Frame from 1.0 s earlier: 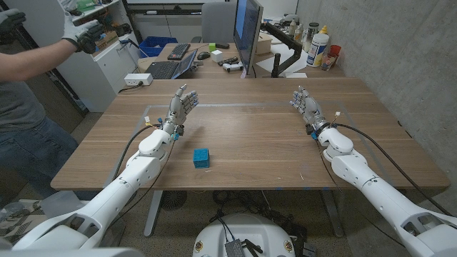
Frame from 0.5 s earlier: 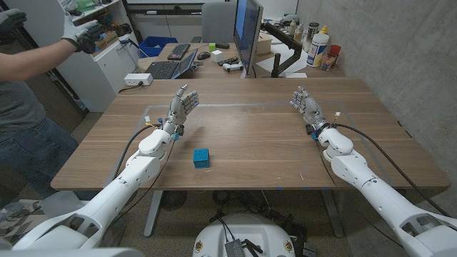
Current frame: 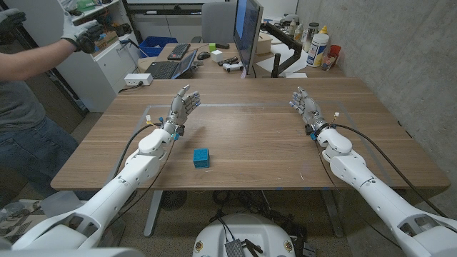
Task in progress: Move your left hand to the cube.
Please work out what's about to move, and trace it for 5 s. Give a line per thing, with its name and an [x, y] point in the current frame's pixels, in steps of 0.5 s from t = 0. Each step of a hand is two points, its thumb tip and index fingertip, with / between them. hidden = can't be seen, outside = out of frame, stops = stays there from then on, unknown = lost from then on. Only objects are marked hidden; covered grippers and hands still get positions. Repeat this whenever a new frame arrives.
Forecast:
left robot hand: [189, 85]/[198, 92] [191, 86]/[200, 92] [193, 86]/[201, 92] [195, 89]/[204, 94] [194, 91]/[202, 96] [190, 93]/[198, 96] [186, 94]/[193, 96] [187, 97]/[191, 97] [188, 99]/[192, 97] [193, 102]/[193, 97] [199, 104]/[197, 98]
gloved human hand on the left: [0, 4]/[20, 10] [0, 3]/[16, 9] [0, 3]/[14, 9] [0, 2]/[10, 9] outside outside outside outside outside outside outside

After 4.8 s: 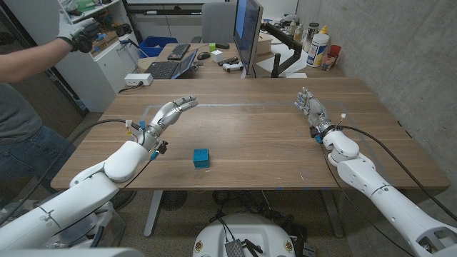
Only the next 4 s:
left robot hand: [197, 103]/[196, 97] [201, 106]/[199, 99] [204, 109]/[201, 101] [207, 118]/[203, 104] [207, 126]/[203, 107] [207, 134]/[202, 112] [207, 139]/[203, 117] [209, 143]/[206, 121] [212, 146]/[209, 124]
gloved human hand on the right: [61, 10]/[93, 19] [59, 8]/[91, 17] [56, 8]/[89, 16] [53, 7]/[86, 15] [49, 6]/[84, 14] [48, 6]/[83, 13] [47, 7]/[82, 14] stops

